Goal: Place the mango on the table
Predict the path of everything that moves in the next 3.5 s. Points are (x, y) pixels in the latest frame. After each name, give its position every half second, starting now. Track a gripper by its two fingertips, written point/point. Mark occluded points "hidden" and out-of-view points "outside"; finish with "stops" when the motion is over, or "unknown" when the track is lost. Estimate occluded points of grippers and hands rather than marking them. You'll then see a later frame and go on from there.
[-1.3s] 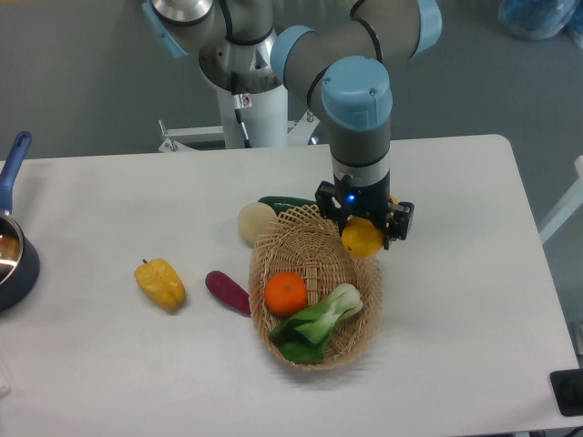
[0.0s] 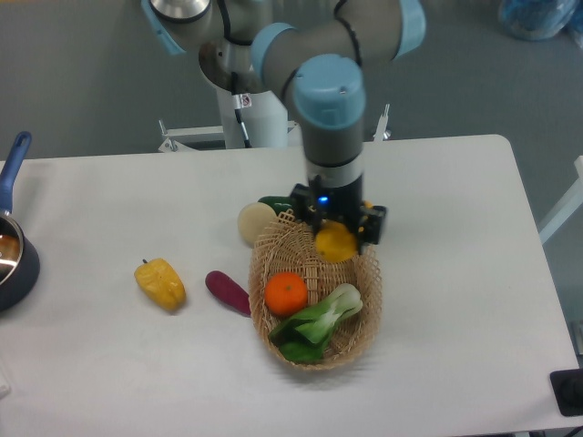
yellow mango: (343, 233) (245, 242) (182, 217) (178, 221) (174, 225) stops
gripper: (356, 248)/(327, 239) (251, 262)/(225, 251) (180, 235)/(162, 219) (175, 222)/(161, 203) (169, 241)/(147, 213) (166, 222)/(138, 198) (282, 217)/(235, 210) (369, 212)/(319, 203)

